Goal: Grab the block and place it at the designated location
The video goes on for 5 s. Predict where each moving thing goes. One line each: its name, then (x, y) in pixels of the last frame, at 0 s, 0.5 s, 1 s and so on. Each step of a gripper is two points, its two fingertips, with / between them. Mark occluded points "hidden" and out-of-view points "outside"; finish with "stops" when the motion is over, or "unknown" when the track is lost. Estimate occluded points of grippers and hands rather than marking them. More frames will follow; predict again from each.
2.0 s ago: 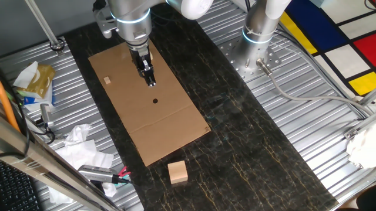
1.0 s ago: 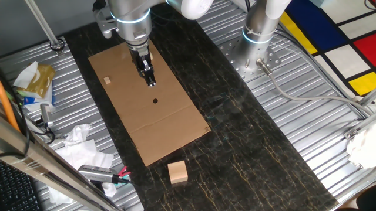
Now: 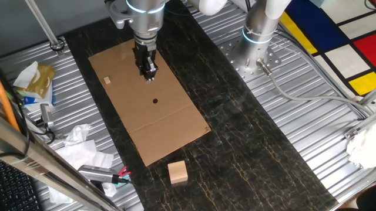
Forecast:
gripper: (148, 83)/(141, 72) (144, 80)/(143, 79) (144, 79)/(144, 79) (143, 80)/(143, 79) (144, 81)/(142, 78) (145, 82)/(141, 77) (146, 85)/(138, 74) (143, 85)/(136, 74) (139, 84)/(131, 73) (134, 84)/(127, 73) (131, 84)/(123, 74)

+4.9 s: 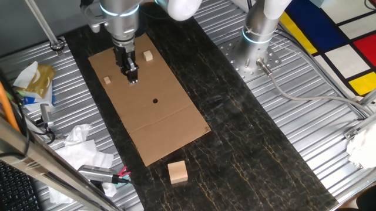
gripper: (131, 84)/(124, 73) (128, 84)/(121, 75) (125, 83)/(120, 76) (124, 83)/(119, 76) (123, 83)/(118, 77) (120, 82)/(116, 75) stops

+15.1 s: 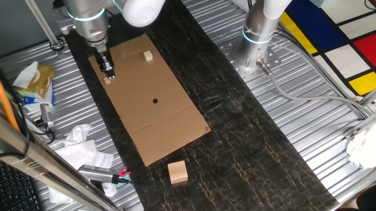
gripper: (111, 79)/(107, 71) (107, 77)/(103, 70) (105, 76)/(101, 69) (103, 75)/(99, 68) (102, 75)/(98, 68) (100, 76)/(96, 69) (98, 76)/(95, 69) (98, 77)/(94, 70) stops

